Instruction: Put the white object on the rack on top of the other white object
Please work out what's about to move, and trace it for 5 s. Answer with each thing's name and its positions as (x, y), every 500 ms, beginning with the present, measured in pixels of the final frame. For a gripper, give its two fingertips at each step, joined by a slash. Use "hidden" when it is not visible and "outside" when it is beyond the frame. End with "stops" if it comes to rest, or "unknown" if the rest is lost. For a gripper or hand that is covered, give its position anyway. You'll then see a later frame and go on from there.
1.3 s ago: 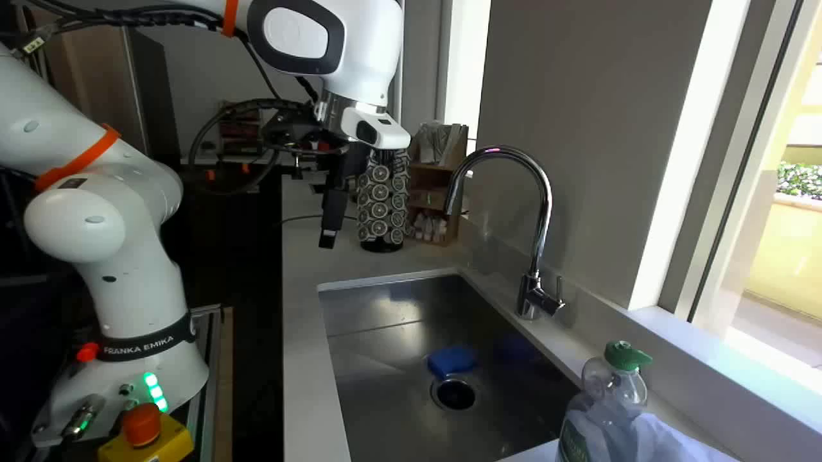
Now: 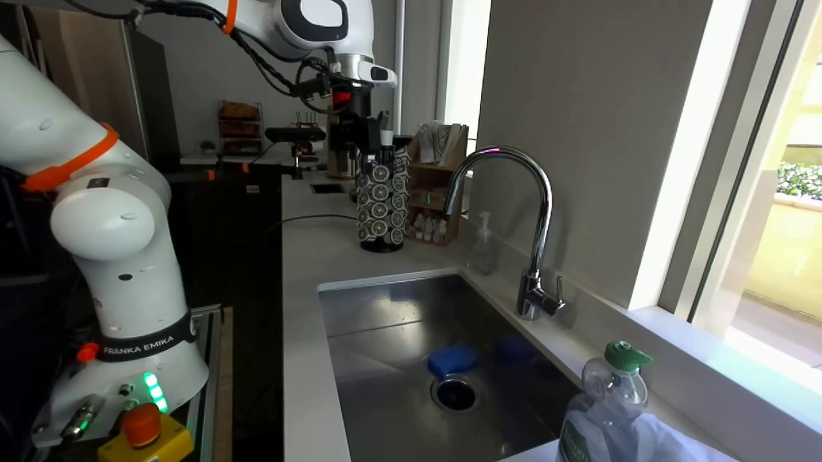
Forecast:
gripper: (370, 171)/(347, 170) (385, 161)/(359, 162) (392, 167)/(365, 167) (402, 156)/(371, 159) (406, 132)/(375, 139) (406, 128)/(377, 135) (405, 127)/(377, 133) (404, 128)/(377, 134) (403, 129)/(376, 135) (396, 133)/(381, 136) (396, 133)/(382, 136)

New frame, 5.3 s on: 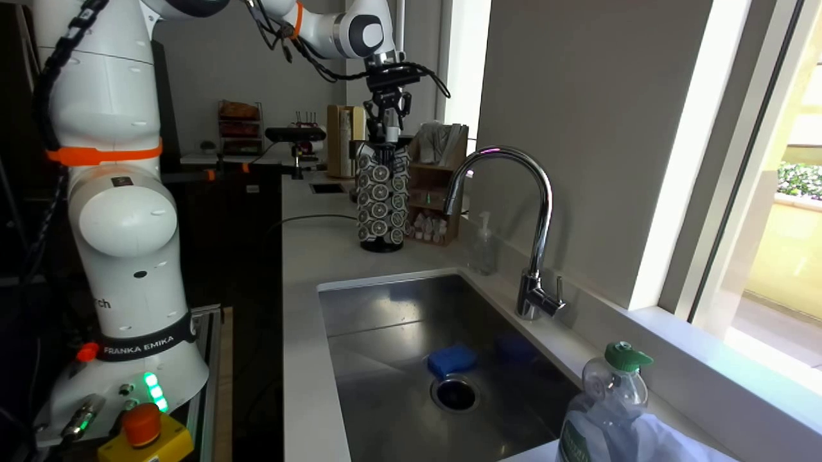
white coffee pod: (392, 133) (403, 122) (409, 126) (410, 130) (420, 127) (453, 113) (457, 131) (439, 168) (434, 188) (412, 243) (382, 309)
gripper: (401, 129)/(386, 133) (414, 113)/(397, 118) (423, 120)/(405, 126) (421, 125)/(403, 130) (430, 121)/(412, 127) (472, 98)/(453, 108) (470, 120)/(456, 130) (442, 159)/(438, 163) (438, 171)/(437, 174) (404, 242)/(418, 235) (358, 316)/(388, 301)

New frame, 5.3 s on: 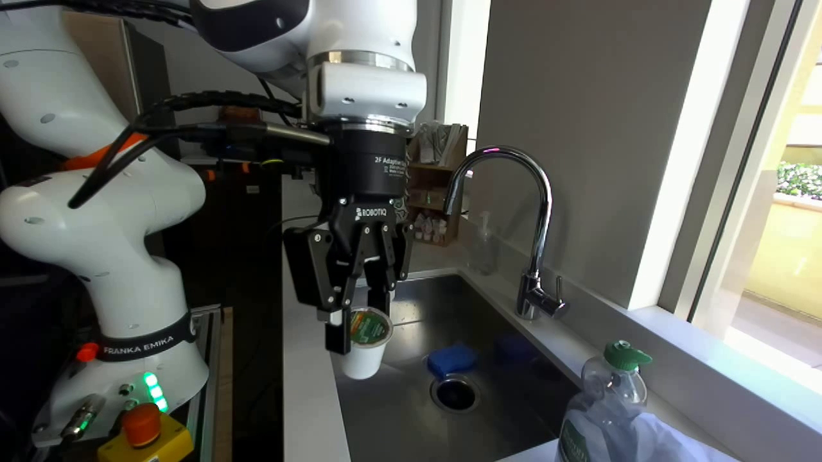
white coffee pod: (365, 344) (371, 350) (394, 384) (402, 431) (399, 455) hidden hidden hidden hidden hidden hidden
gripper: (339, 350)/(375, 332) (345, 356)/(380, 338) (368, 393)/(404, 369) (374, 447)/(411, 417) outside/(405, 443) outside outside outside outside stops

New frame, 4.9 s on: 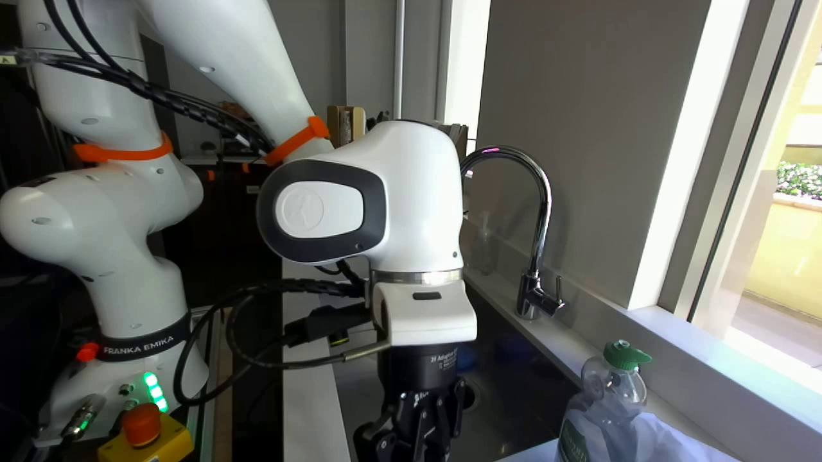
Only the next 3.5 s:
gripper: outside outside outside outside outside outside outside outside/(461, 460)

